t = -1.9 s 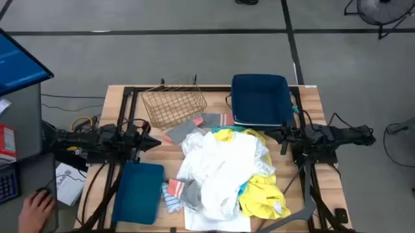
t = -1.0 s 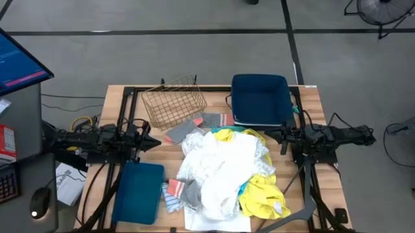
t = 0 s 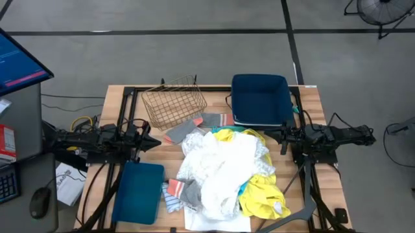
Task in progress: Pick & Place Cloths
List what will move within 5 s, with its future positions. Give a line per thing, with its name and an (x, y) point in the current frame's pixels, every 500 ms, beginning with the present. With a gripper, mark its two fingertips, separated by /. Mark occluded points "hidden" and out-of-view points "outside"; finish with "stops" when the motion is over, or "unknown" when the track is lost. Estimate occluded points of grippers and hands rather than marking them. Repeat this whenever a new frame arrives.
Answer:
robot's right gripper: (264, 132)/(264, 132) (264, 132)/(264, 132) (264, 132)/(264, 132) (265, 129)/(265, 129) (257, 141)/(256, 131) (259, 177)/(257, 165) (257, 179)/(255, 166) (248, 178)/(247, 165) (243, 169)/(243, 156) (241, 166)/(241, 154) (240, 169)/(239, 156)

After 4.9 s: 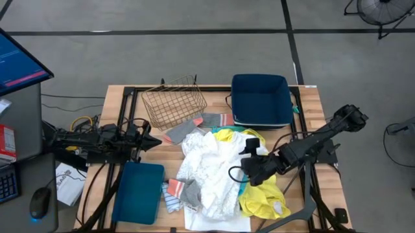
white patterned cloth: (222, 171) (222, 171) (222, 171) (222, 171) (222, 171) (217, 171) (220, 159) (261, 102) (270, 80) (258, 81) (246, 82)
robot's right gripper: (240, 167)/(239, 154) (238, 166)/(238, 153) (239, 168)/(238, 155) (236, 169)/(236, 156) (239, 173)/(239, 161) (240, 163)/(240, 163) (224, 125)/(224, 125) (286, 29)/(286, 29) outside (280, 6)/(280, 6) (272, 31)/(272, 31)

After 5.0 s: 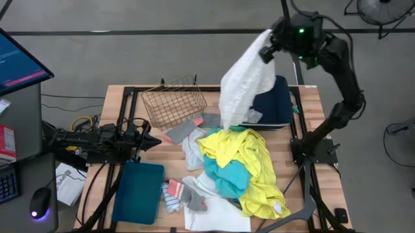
white patterned cloth: (246, 82) (267, 83) (276, 87) (264, 95) (256, 101) stops
robot's left gripper: (161, 142)/(161, 142) (161, 142)/(161, 142) (161, 142)/(161, 142) (161, 142)/(161, 142) (161, 142)/(161, 142) (161, 142)/(161, 142) (161, 142)/(161, 142) (161, 142)/(161, 142) (161, 142)/(161, 142) (151, 135)/(151, 135) (124, 112)/(124, 112)
robot's right gripper: (272, 31)/(272, 31) (316, 29)/(316, 29) (283, 39)/(283, 39) (265, 60)/(265, 60) (265, 97)/(265, 97) (269, 103)/(269, 103) (268, 110)/(272, 107) (268, 96)/(278, 89) (274, 113)/(277, 104) (286, 127)/(279, 117) (276, 148)/(264, 133)

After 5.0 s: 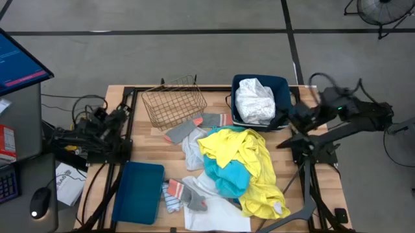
grey sock with pink stripes: (187, 194) (187, 194) (187, 194) (187, 194) (187, 194) (189, 194) (189, 194) (188, 193) (188, 193) (190, 192) (196, 185)
robot's left gripper: (124, 112)/(124, 112) (189, 130)/(189, 130) (197, 171)/(195, 173) (191, 183)/(183, 192) (192, 182)/(185, 191) (194, 183)/(187, 191) (196, 175)/(196, 175) (191, 163)/(191, 163) (196, 180)/(192, 187) (197, 186)/(191, 195) (200, 180)/(200, 180)
robot's right gripper: (276, 148)/(264, 133) (270, 149)/(259, 134) (282, 151)/(269, 137) (274, 154)/(262, 141) (267, 160)/(257, 146) (263, 160)/(253, 146) (260, 156)/(251, 143) (262, 158)/(252, 146) (265, 167)/(255, 154) stops

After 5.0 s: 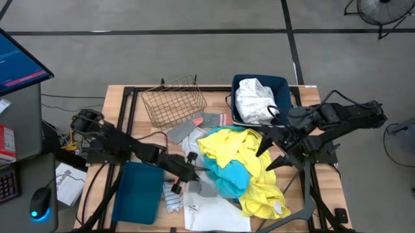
grey sock with pink stripes: (196, 185) (177, 150) (159, 151) (156, 188) (153, 216) (148, 208) (142, 200) (140, 197) stops
robot's left gripper: (200, 180)/(200, 180) (178, 136)/(178, 136) (149, 155)/(149, 155) (133, 205)/(133, 205) (149, 202)/(149, 202) (140, 193)/(140, 193) (134, 200)/(134, 200) (139, 199)/(136, 201) (164, 169)/(161, 181) (180, 135)/(183, 144) (180, 137)/(183, 145)
robot's right gripper: (265, 170)/(256, 156) (258, 160)/(251, 148) (256, 159)/(250, 147) (255, 157)/(249, 144) (253, 154)/(248, 142) stops

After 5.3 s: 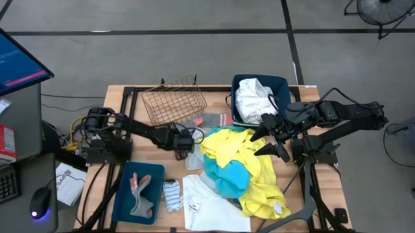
grey sock with pink stripes: (197, 126) (197, 127) (196, 129) (193, 134) stops
robot's left gripper: (178, 135)/(181, 143) (176, 143)/(176, 143) (180, 145)/(180, 145) (177, 144)/(177, 144) (182, 148)/(182, 149) (188, 146)/(191, 153) (174, 138)/(181, 143) (174, 143)/(181, 148) (177, 147)/(184, 151) (178, 145)/(186, 148) (178, 144)/(186, 147)

